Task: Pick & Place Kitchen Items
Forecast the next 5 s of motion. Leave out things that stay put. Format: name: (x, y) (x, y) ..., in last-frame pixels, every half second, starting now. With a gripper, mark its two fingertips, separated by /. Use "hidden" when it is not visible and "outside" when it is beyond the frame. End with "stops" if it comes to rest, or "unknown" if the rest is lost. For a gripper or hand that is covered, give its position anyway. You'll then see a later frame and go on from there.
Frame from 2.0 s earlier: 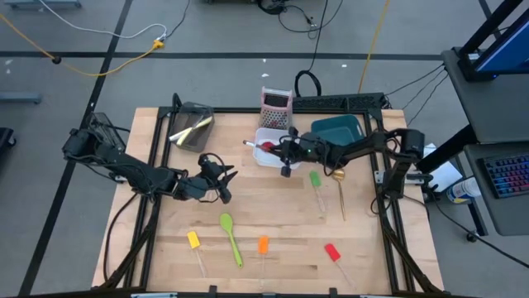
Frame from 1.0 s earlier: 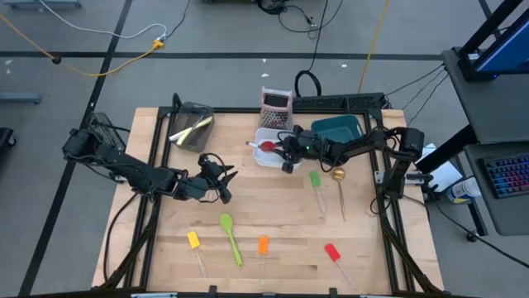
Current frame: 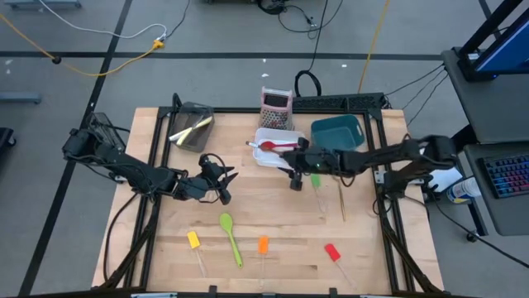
gold metal spoon: (341, 192) (341, 192) (341, 192) (341, 192) (341, 192) (341, 192) (340, 192) (338, 192) (335, 191) (328, 190) (322, 189)
robot's right gripper: (278, 167)/(280, 157) (290, 180)/(293, 170) (307, 191)/(310, 181) (322, 192)/(327, 184) (335, 192)/(343, 185) (337, 189)/(346, 183) (337, 190)/(345, 186) (342, 189)/(343, 188) (338, 189)/(339, 189) (329, 190)/(329, 190) (320, 189)/(320, 189)

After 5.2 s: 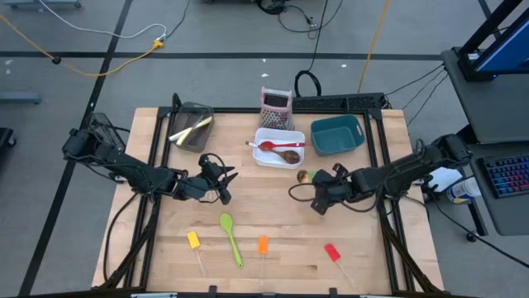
gold metal spoon: (319, 188) (308, 178) (303, 167) (290, 151) (288, 149) (286, 148) stops
robot's right gripper: (316, 186)/(317, 186) (305, 178)/(305, 178) (297, 168)/(297, 168) (288, 150)/(288, 150) (286, 141)/(286, 141) (285, 141)/(285, 141) (282, 146)/(282, 145) (281, 147)/(281, 145) (280, 149)/(281, 142) (278, 152)/(280, 142) (275, 166)/(276, 155)

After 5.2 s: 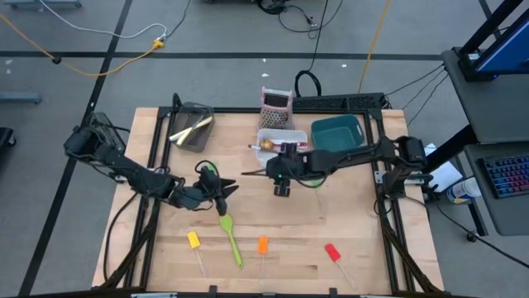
lime green spoon: (231, 238) (231, 238) (231, 238) (231, 238) (231, 238) (231, 238) (231, 238) (233, 237) (233, 233) (228, 227) (236, 216)
robot's left gripper: (236, 182)/(239, 187) (236, 187)/(239, 192) (247, 195)/(250, 201) (244, 211)/(246, 217) (240, 219)/(243, 224) (232, 225)/(236, 229) (227, 236)/(232, 238) (231, 234)/(236, 235) (225, 221)/(230, 223) (227, 217)/(228, 218) (238, 213)/(238, 213)
robot's right gripper: (273, 174)/(275, 163) (278, 193)/(279, 183) (286, 201)/(287, 190) (294, 211)/(295, 200) (298, 214)/(299, 203) stops

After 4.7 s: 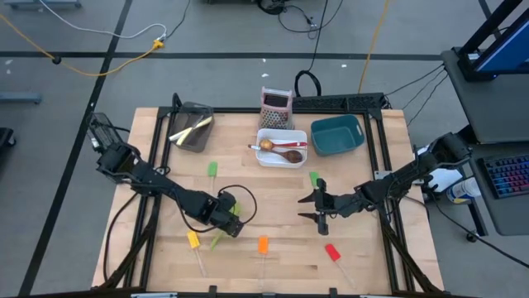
lime green spoon: (226, 224) (242, 211) (261, 190) (266, 169) (268, 169) (274, 171) (278, 172) (282, 173) (283, 168) (286, 165) (289, 159)
robot's left gripper: (228, 217)/(228, 217) (248, 206)/(248, 206) (267, 185)/(267, 185) (272, 164)/(272, 164) (272, 166)/(272, 166) (280, 170)/(280, 170) (285, 171)/(285, 171) (285, 170)/(286, 170) (286, 166)/(287, 166) (285, 159)/(287, 161) (286, 158)/(287, 163)
robot's right gripper: (298, 213)/(298, 202) (298, 213)/(298, 202) (299, 213)/(299, 202) (298, 206)/(299, 195) (294, 191)/(296, 180) (289, 176)/(290, 165) (286, 167)/(287, 159) (286, 159)/(286, 158) (289, 158)/(289, 157) (292, 161)/(293, 160) (299, 157)/(299, 157)

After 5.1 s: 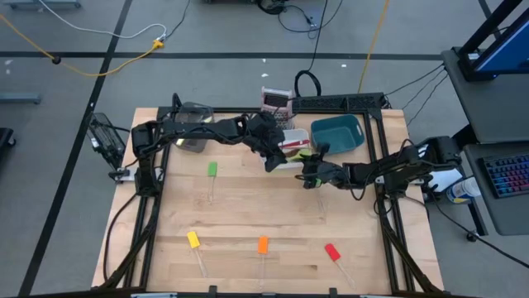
lime green spoon: (289, 158) (289, 157) (289, 155) (287, 153) (282, 152) (279, 151) (281, 151) (282, 151) stops
robot's left gripper: (285, 158)/(286, 163) (284, 157)/(285, 162) (277, 156)/(279, 161) (279, 155)/(280, 161) (279, 158)/(279, 160) (270, 154)/(271, 156) (273, 150)/(274, 154) (272, 147)/(273, 151) (272, 144)/(275, 154) (263, 145)/(267, 156) (256, 156)/(260, 168)
robot's right gripper: (300, 155)/(300, 155) (300, 155)/(300, 154) (297, 156)/(298, 155) (298, 157)/(299, 157) (298, 158)/(299, 157) (294, 168)/(296, 160) (294, 168)/(297, 160) (292, 172)/(295, 163) (293, 179)/(296, 170) (298, 185)/(303, 177) (310, 179)/(317, 173)

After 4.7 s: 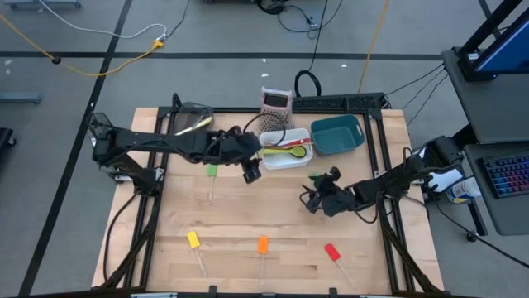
green spatula with clear handle: (318, 190) (318, 190) (318, 190) (318, 190) (319, 189) (320, 187) (323, 175) (327, 161) (331, 144) (332, 141) (332, 139)
robot's left gripper: (257, 147)/(262, 158) (256, 161)/(260, 173) (256, 168)/(260, 180) (256, 169)/(260, 181) (255, 171)/(260, 183) (250, 181)/(254, 193) (249, 186)/(253, 199) stops
robot's right gripper: (303, 185)/(308, 178) (311, 178)/(318, 172) (311, 178)/(319, 173) (312, 180)/(318, 176) (313, 180)/(314, 179) (308, 177)/(308, 176) (310, 165)/(311, 164) (319, 144)/(319, 143) (324, 134)/(324, 133) (321, 130)/(322, 129) (319, 136)/(320, 133)

